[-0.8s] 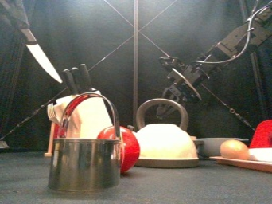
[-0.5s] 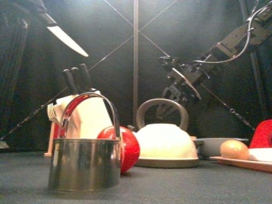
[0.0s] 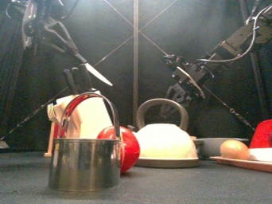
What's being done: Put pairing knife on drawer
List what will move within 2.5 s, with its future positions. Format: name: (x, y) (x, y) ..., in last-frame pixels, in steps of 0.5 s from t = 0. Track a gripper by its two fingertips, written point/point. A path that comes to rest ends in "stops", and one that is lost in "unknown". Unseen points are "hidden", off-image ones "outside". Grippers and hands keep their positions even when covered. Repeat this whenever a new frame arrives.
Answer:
robot's left gripper: (72, 50)/(75, 41) (69, 73)/(74, 66) (62, 90)/(68, 85) (64, 99)/(70, 93) (62, 105)/(71, 97) (57, 111)/(70, 99)
robot's right gripper: (158, 109)/(164, 113) (171, 104)/(176, 108) stops

